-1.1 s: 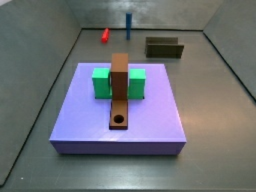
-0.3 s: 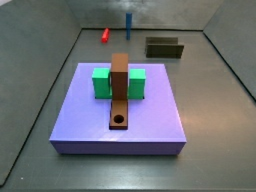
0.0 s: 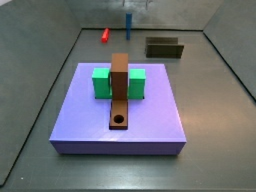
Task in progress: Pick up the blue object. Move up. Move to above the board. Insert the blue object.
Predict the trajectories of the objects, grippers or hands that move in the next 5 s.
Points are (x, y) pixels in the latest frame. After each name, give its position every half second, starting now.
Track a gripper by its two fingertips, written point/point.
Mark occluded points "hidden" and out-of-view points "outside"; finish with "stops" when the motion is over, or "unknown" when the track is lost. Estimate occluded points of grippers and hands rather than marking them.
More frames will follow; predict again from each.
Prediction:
blue hexagonal peg: (128, 26) (128, 26) (128, 26) (130, 26) (130, 26) (129, 18) (129, 9) (129, 0) hidden hidden hidden
gripper: (145, 8)/(123, 6) (141, 16)/(120, 13) (141, 22)/(120, 20) (135, 21)/(126, 20) (135, 22)/(126, 21) (135, 21)/(125, 20) (135, 10)/(126, 9) outside outside outside outside

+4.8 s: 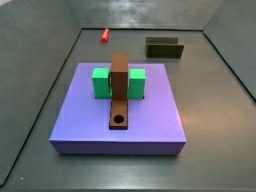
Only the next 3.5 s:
blue hexagonal peg: hidden hidden hidden hidden (138, 47) (129, 68) (121, 87) (120, 95)
gripper: outside outside outside (151, 3)/(122, 1) (154, 45)/(125, 42) (142, 71)/(116, 67) (134, 82)/(109, 78) (133, 93)/(110, 89)

